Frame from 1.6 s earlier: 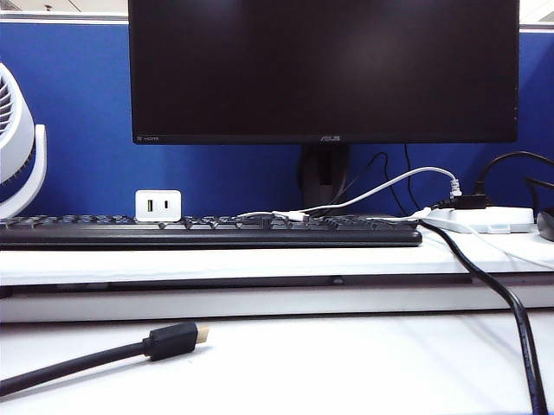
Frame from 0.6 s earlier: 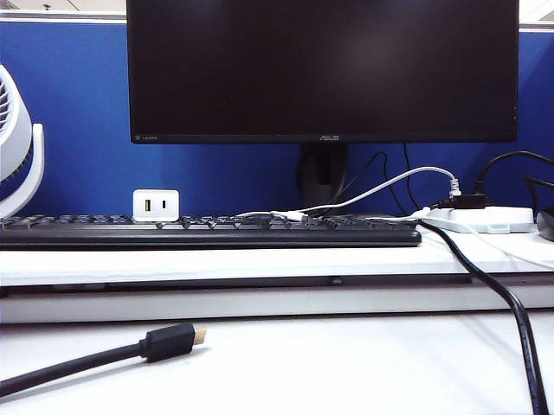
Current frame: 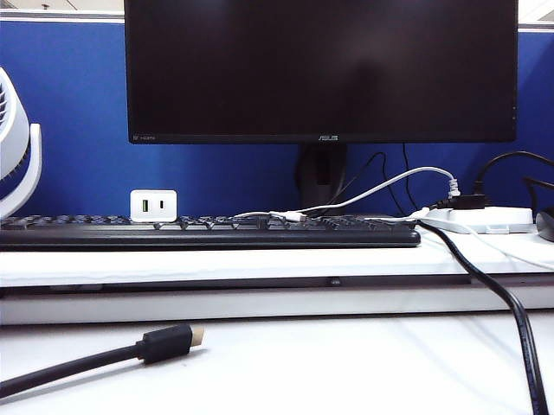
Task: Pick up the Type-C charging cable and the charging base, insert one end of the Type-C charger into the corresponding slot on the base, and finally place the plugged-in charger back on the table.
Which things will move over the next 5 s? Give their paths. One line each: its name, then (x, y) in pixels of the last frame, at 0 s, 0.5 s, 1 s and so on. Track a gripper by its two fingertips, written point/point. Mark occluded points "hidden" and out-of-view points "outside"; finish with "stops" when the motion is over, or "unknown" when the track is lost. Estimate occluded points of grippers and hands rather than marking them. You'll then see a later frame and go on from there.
white charger block: (153, 206) (152, 206) (151, 206) (155, 206) (161, 206) (180, 203) (192, 181) (190, 161) (172, 185) (173, 204) (171, 207)
robot's left gripper: outside (48, 6)/(49, 6) (148, 108)/(179, 92) (118, 181)/(182, 153) (143, 220)/(210, 195) (166, 212)/(196, 202) (187, 169)/(209, 163) (188, 160)/(196, 163) (177, 170)/(176, 176) (180, 157)/(200, 162) (194, 135)/(243, 94)

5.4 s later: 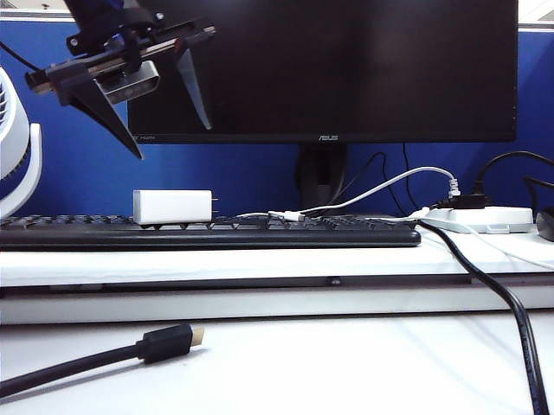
white charger block: (171, 207) (171, 207) (171, 207) (171, 207) (170, 207) (145, 206) (125, 204) stops
robot's left gripper: (144, 161)/(211, 131) (165, 159)/(230, 130) (158, 177)/(224, 151) (173, 197)/(239, 171) (144, 212)/(212, 193) (103, 208)/(173, 195) (84, 198)/(158, 195) (103, 185)/(165, 194) (97, 206)/(172, 200) (127, 207)/(190, 188) (111, 214)/(165, 193)

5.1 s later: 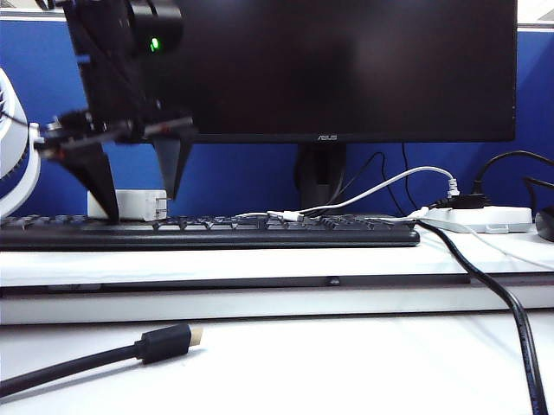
white charger block: (126, 204) (162, 203) (171, 190) (164, 184) (160, 204) (158, 205) (158, 205) hidden hidden hidden hidden
robot's left gripper: (117, 225)/(172, 204) (150, 221)/(185, 210) (137, 210)/(163, 209) (144, 187)/(164, 184) (136, 185)/(164, 185) (146, 182)/(170, 185) (163, 193)/(179, 196) (168, 217)/(179, 220) (198, 140)/(209, 129) outside outside
robot's right gripper: outside outside outside outside outside outside outside outside outside (335, 7)/(337, 9) (281, 104)/(283, 105)

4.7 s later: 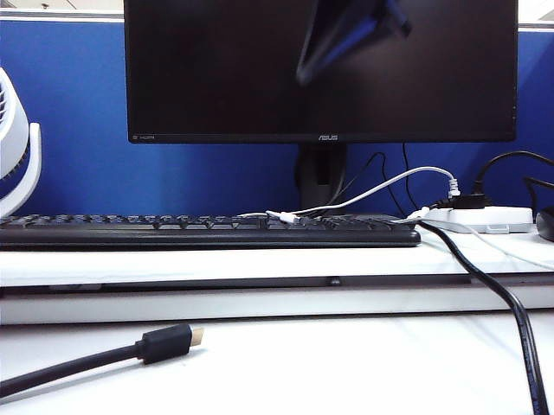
white Type-C cable: (415, 219) (415, 219) (415, 219) (415, 219) (415, 219) (415, 219) (415, 219) (415, 219) (415, 219) (377, 210) (401, 135)
robot's right gripper: (302, 62)/(304, 63) (278, 133)/(280, 133) (269, 185)/(281, 186) (273, 213)/(285, 213) (275, 211)/(277, 211) (254, 62)/(256, 62) (256, 170)/(276, 174) (265, 204)/(284, 205) (274, 217)/(277, 217) (250, 145)/(253, 147) outside

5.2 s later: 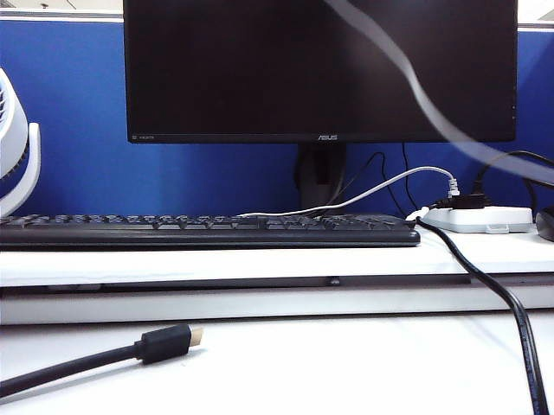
white Type-C cable: (422, 98) (482, 69) (486, 63) (463, 78) (469, 74) (461, 82) (459, 87) (476, 73) (455, 94) (453, 97) (451, 99)

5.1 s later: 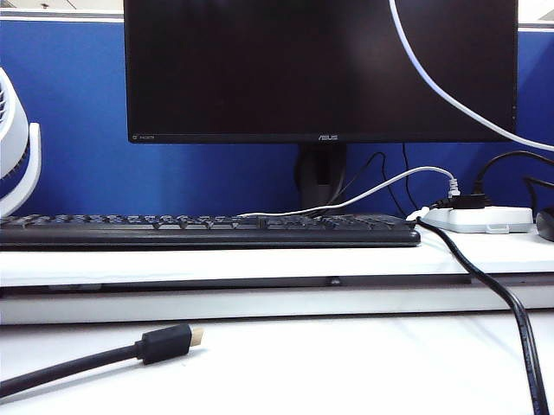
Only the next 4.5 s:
white charger block: hidden hidden hidden hidden hidden hidden hidden (265, 169) (273, 193) (278, 202)
white Type-C cable: (451, 99) (449, 104) (449, 106) (449, 104) (464, 84) (416, 113) (351, 170) (355, 224) (359, 225) (366, 224)
robot's left gripper: outside outside outside outside outside outside outside (271, 166)/(294, 147) (259, 200)/(305, 187) (256, 39)/(257, 39)

